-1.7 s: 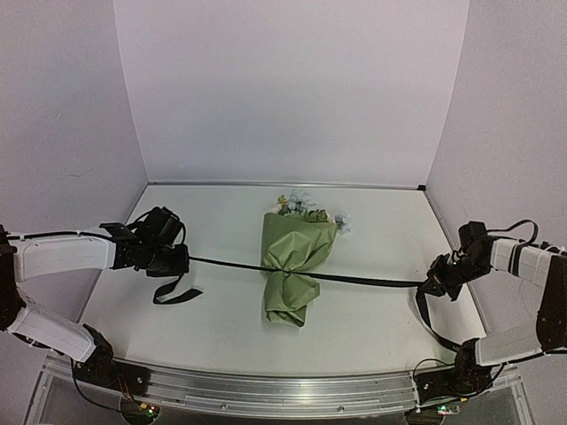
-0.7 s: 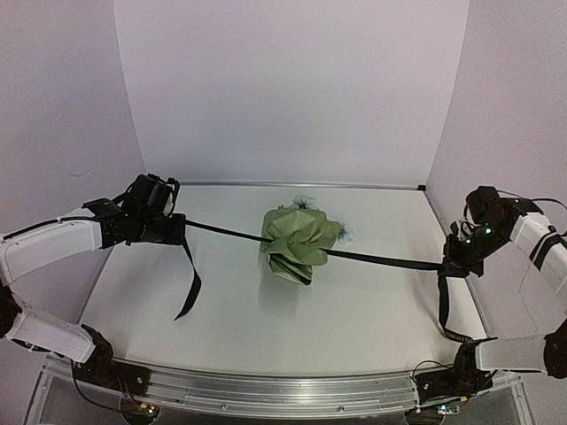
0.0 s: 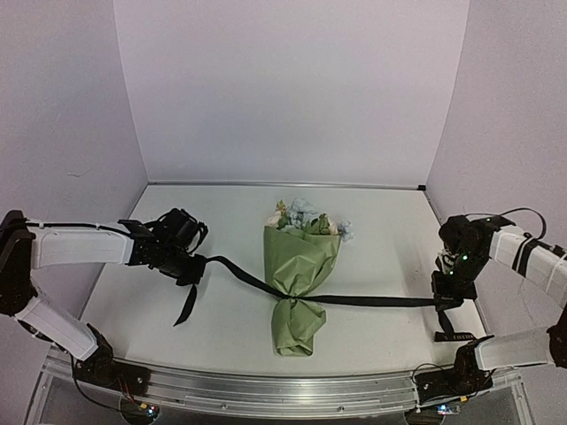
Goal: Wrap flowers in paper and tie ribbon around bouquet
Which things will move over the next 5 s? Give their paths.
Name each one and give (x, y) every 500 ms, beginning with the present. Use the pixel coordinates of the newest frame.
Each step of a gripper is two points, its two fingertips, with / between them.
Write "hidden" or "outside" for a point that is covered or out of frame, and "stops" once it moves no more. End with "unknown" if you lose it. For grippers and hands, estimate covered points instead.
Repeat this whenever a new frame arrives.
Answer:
black printed ribbon: (335, 300) (324, 302) (320, 304) (322, 305) (322, 305) (322, 305) (328, 306) (340, 310) (339, 309) (335, 307) (328, 303)
robot's left gripper: (198, 273)/(199, 273) (192, 270)/(205, 273) (204, 263)/(223, 271) (217, 297)/(234, 307) (217, 318)/(228, 325) (226, 309)/(226, 310) (280, 264)/(281, 264) (304, 271)/(304, 271) (309, 273)/(309, 274) (317, 275)/(317, 276) (333, 300)/(333, 301)
robot's right gripper: (438, 308)/(438, 308) (426, 316)/(444, 315) (402, 302)/(426, 297) (391, 304)/(415, 295) (389, 303)/(412, 293) (391, 306)/(413, 295) (388, 314)/(409, 302) (389, 322)/(411, 316) (384, 316)/(395, 314) (391, 305)/(391, 305) (371, 265)/(372, 265)

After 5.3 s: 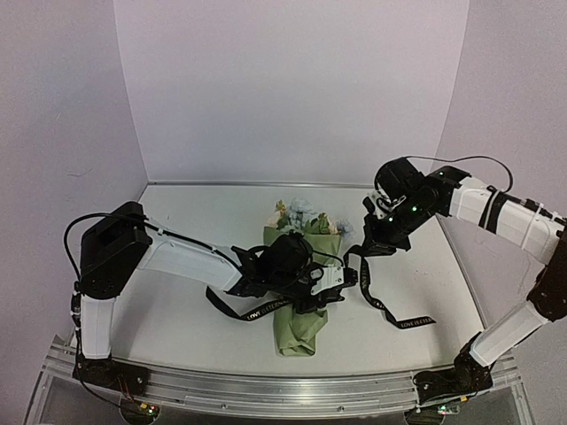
black printed ribbon: (324, 301) (324, 300) (322, 299) (322, 298) (320, 301) (317, 305) (317, 308) (315, 311) (314, 315) stops
robot's left gripper: (339, 298)/(339, 298) (340, 285)/(343, 300) (333, 267)/(338, 286) (330, 271)/(335, 292) (324, 273)/(330, 294) (325, 268)/(329, 287) (336, 261)/(339, 278) (336, 277)/(336, 277) (319, 301)/(319, 302) (325, 313)/(325, 313) (323, 310)/(323, 310)
robot's right gripper: (362, 254)/(362, 254) (360, 256)/(360, 256) (355, 260)/(355, 260) (354, 261)/(354, 261) (352, 264)/(352, 265) (349, 270)/(349, 270) (346, 275)/(347, 275) (342, 282)/(347, 282) (349, 309)/(364, 308) (340, 298)/(358, 296) (331, 311)/(345, 311)

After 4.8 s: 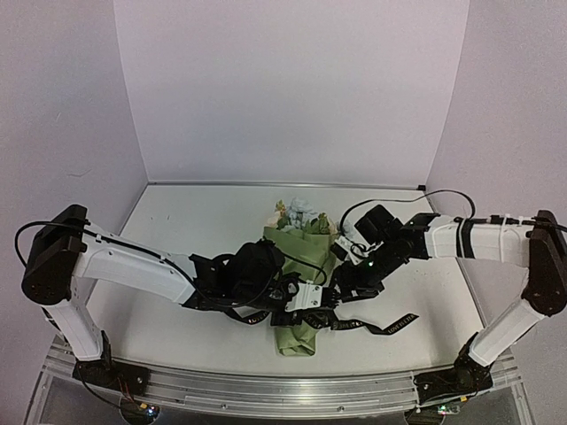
black printed ribbon: (314, 318) (314, 318) (314, 318) (314, 316) (314, 311) (311, 309) (308, 306) stops
robot's left gripper: (324, 310)/(324, 310) (320, 311)/(320, 312) (319, 308)/(319, 309) (307, 303)/(307, 303) (297, 294)/(297, 295) (286, 279)/(289, 294) (279, 266)/(285, 288) (294, 271)/(300, 292) (297, 270)/(301, 283) (299, 276)/(299, 276) (290, 276)/(290, 276)
robot's right gripper: (326, 300)/(342, 300) (326, 313)/(339, 312) (326, 321)/(338, 320) (332, 322)/(333, 322) (328, 291)/(329, 291) (313, 275)/(314, 275) (310, 267)/(310, 267) (300, 263)/(300, 264) (301, 267)/(301, 267) (301, 273)/(314, 279) (332, 295)/(350, 291)

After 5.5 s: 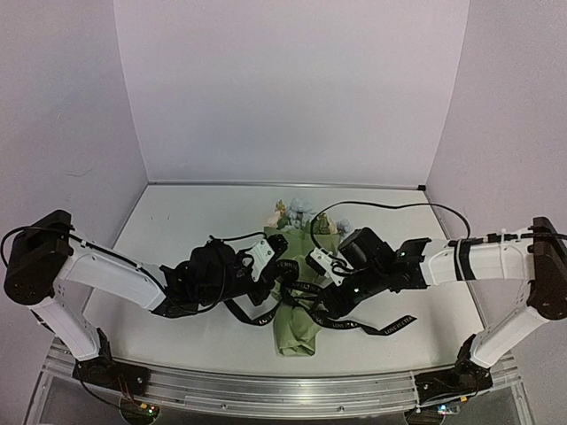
robot's left gripper: (285, 266)/(285, 267) (283, 264)/(283, 264) (282, 266)/(282, 266) (282, 265)/(282, 265) (284, 272)/(284, 272) (287, 282)/(287, 284) (295, 328)/(297, 337) (294, 310)/(299, 331) (282, 270)/(291, 285) (292, 283)/(299, 293) (295, 286)/(297, 288)
robot's right gripper: (313, 311)/(324, 302) (313, 318)/(323, 308) (319, 319)/(323, 316) (323, 305)/(323, 305) (311, 305)/(311, 305) (312, 298)/(312, 298) (311, 294)/(311, 294) (310, 295)/(311, 295) (313, 297)/(313, 297) (311, 294)/(311, 294) (309, 292)/(309, 292)

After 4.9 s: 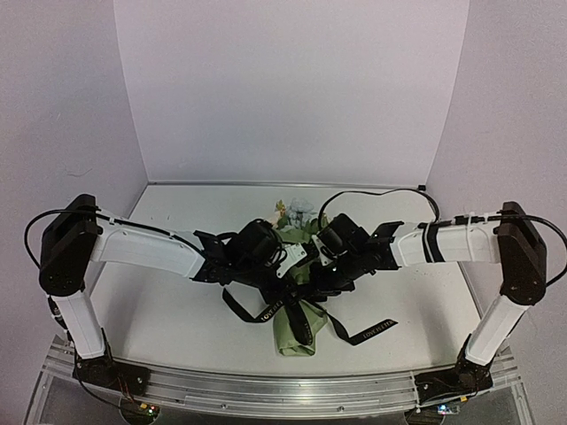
robot's left gripper: (295, 286)/(297, 289) (297, 280)/(298, 280) (295, 284)/(298, 289) (295, 288)/(295, 288) (300, 276)/(300, 276) (298, 288)/(298, 288) (295, 296)/(295, 296) (294, 296)/(294, 297) (295, 298)/(296, 298) (297, 302)/(298, 303) (296, 288)/(300, 296)
robot's right gripper: (309, 292)/(309, 292) (305, 291)/(305, 291) (306, 293)/(306, 293) (307, 293)/(307, 293) (305, 286)/(305, 286) (300, 278)/(301, 278) (300, 284)/(308, 283) (303, 282)/(314, 281) (318, 285)/(337, 283) (311, 280)/(329, 279) (317, 289)/(322, 289)

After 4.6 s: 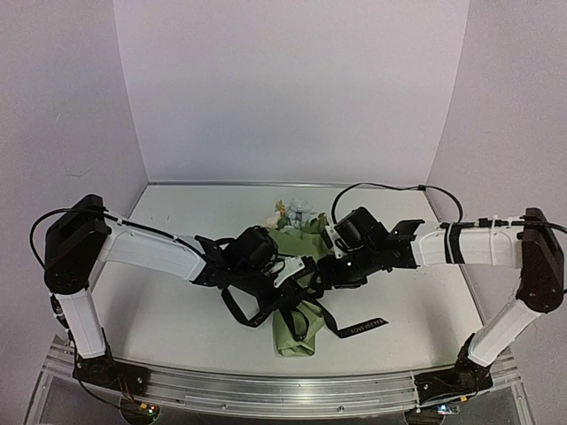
robot's left gripper: (297, 302)/(297, 304) (295, 280)/(301, 289) (288, 261)/(298, 270) (284, 277)/(293, 285) (288, 284)/(291, 287) (294, 274)/(294, 274) (291, 280)/(291, 280) (291, 286)/(291, 286) (290, 284)/(290, 284) (287, 276)/(287, 276) (272, 266)/(273, 266)
robot's right gripper: (312, 283)/(328, 282) (318, 289)/(321, 289) (321, 298)/(322, 298) (320, 297)/(321, 297) (320, 295)/(322, 295) (316, 298)/(326, 295) (303, 311)/(316, 305) (299, 329)/(310, 319) (301, 341)/(308, 330) (317, 327)/(317, 327) (330, 299)/(330, 299)

